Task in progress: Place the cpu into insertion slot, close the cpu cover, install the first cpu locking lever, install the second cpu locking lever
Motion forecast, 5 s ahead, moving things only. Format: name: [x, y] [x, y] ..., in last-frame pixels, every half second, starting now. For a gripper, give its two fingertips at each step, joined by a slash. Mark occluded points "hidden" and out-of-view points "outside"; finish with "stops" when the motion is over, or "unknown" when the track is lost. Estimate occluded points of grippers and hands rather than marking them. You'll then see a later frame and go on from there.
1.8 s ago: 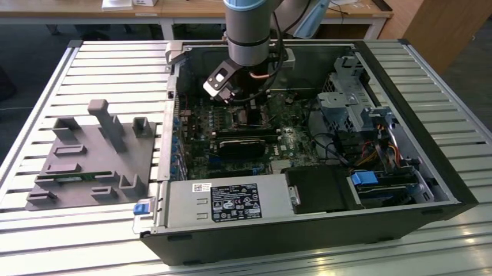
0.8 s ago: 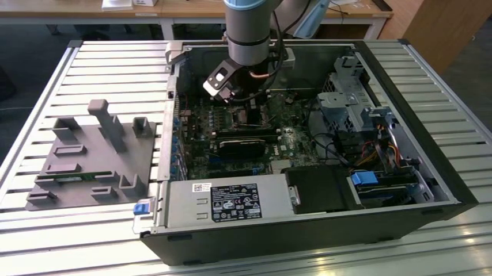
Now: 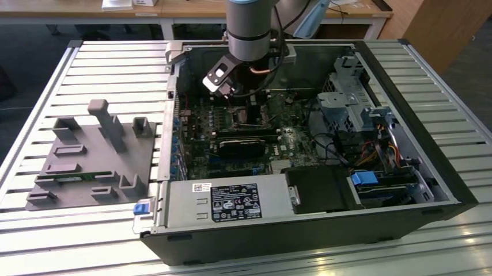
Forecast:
gripper: [251, 126]/[248, 110] [250, 123]/[248, 110] [250, 120]/[249, 113] [249, 118]/[249, 116] stops

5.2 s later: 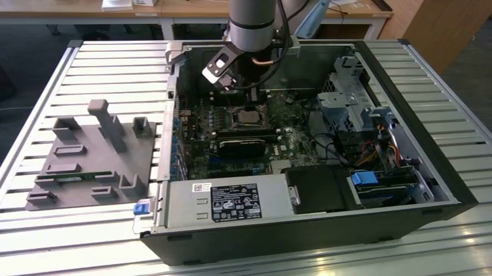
gripper: [250, 114]/[250, 114] [250, 111]/[250, 111] [251, 110]/[251, 110] [254, 109]/[254, 109] [253, 107]/[253, 107] [253, 105]/[253, 105] [256, 105]/[256, 105] [257, 103]/[257, 103] [257, 102]/[257, 102] [261, 101]/[261, 101] [263, 101]/[263, 101]

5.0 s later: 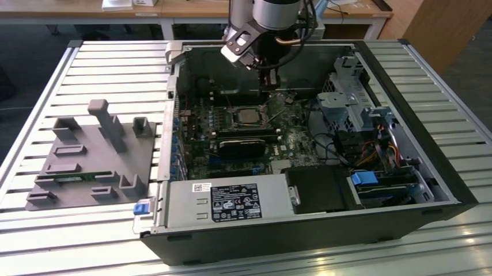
gripper: [263, 101]/[263, 101] [264, 101]/[264, 101] [265, 101]/[265, 101] [266, 101]/[266, 101] [266, 101]/[266, 101] [267, 101]/[267, 101] [268, 101]/[268, 101] [271, 101]/[271, 101] [273, 101]/[273, 101] stops

